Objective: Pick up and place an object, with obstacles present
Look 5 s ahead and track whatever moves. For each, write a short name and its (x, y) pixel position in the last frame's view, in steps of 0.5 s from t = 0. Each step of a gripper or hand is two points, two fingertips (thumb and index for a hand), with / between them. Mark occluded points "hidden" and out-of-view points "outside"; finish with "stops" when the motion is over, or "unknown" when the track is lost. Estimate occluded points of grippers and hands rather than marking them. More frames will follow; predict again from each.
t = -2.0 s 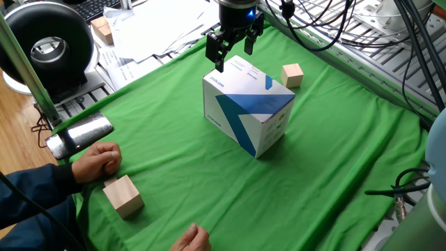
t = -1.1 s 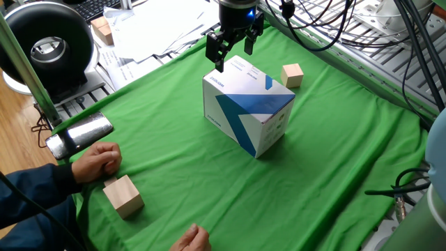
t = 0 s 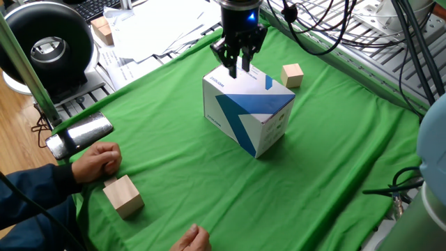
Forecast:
gripper: (240, 73)/(240, 73) (242, 75)/(242, 75) (250, 69)/(251, 69) (260, 64)/(260, 64) (261, 63)/(261, 63) (257, 58)/(257, 58) (255, 54)/(255, 54) (257, 51)/(257, 51) (267, 49)/(268, 49) (277, 55)/(277, 55) (284, 57)/(284, 57)

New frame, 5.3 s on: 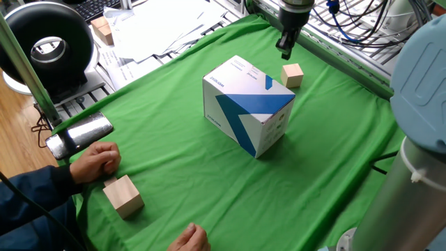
small wooden cube: (292, 75) (292, 75) (292, 75) (292, 75) (292, 75) (292, 75) (291, 75) (290, 75) (289, 71) (287, 60) (285, 58)
gripper: (285, 58)/(285, 58) (282, 58)/(283, 57) (278, 62)/(285, 48) (284, 64)/(284, 44) (296, 68)/(290, 50) (302, 72)/(294, 54) (299, 77)/(291, 60) (293, 82)/(288, 71) (288, 74)/(288, 74) (285, 60)/(285, 60) (283, 61)/(283, 61)

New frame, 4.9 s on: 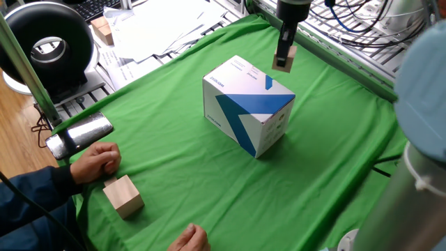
small wooden cube: (284, 59) (288, 57) (290, 56) (291, 56) (285, 61) (274, 67) (271, 63) (272, 59) (269, 61) (261, 69) (260, 73)
white and blue cardboard box: (248, 105) (248, 105) (248, 105) (248, 105) (248, 105) (250, 106) (247, 111) (236, 120) (231, 123) stops
hand on the left: (116, 154)/(114, 160) (116, 154)/(114, 160) (117, 154)/(114, 160) (117, 155)/(115, 160) (140, 143)/(141, 137) (185, 127)/(192, 105) (188, 133)/(198, 115) (155, 143)/(163, 137) (142, 145)/(148, 146) (141, 141)/(146, 146) (141, 141)/(146, 146)
hand on the right: (192, 224)/(197, 227) (192, 224)/(197, 227) (191, 225)/(197, 227) (191, 225)/(197, 227) (209, 204)/(224, 204) (238, 163)/(267, 160) (238, 166)/(262, 163) (229, 208)/(240, 209) (228, 225)/(233, 228) stops
gripper: (283, 61)/(283, 60) (287, 59)/(287, 59) (285, 55)/(285, 55) (287, 58)/(287, 57) (284, 62)/(285, 62) (267, 75)/(268, 75) (274, 60)/(274, 60) (271, 59)/(272, 59) (269, 62)/(269, 62) (256, 74)/(256, 74) (260, 74)/(260, 74)

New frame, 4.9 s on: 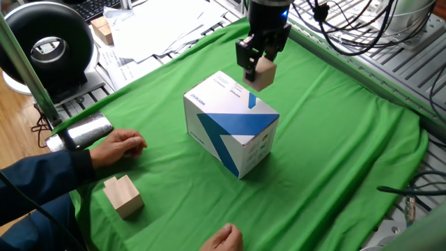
small wooden cube: (259, 74) (260, 70) (253, 73) (221, 89) (201, 111) (198, 121) (193, 127) (184, 137) (173, 154) (172, 161) (175, 161)
gripper: (258, 76)/(258, 76) (258, 71)/(258, 70) (254, 73)/(255, 72) (218, 92)/(218, 92) (192, 118)/(192, 118) (191, 126)/(192, 126) (197, 125)/(198, 125) (184, 137)/(185, 137) (172, 156)/(172, 156) (168, 164)/(172, 162) (168, 166)/(180, 158)

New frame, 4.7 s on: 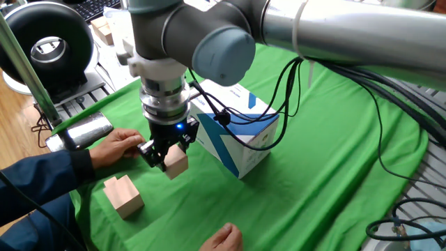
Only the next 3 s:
small wooden cube: (174, 162) (177, 161) (179, 159) (181, 157) (185, 155) stops
gripper: (170, 165)/(175, 161) (167, 166)/(181, 157) (169, 167)/(187, 153) (169, 165)/(190, 147) (173, 161)/(189, 145) (189, 146)/(190, 145) (208, 121)/(208, 120)

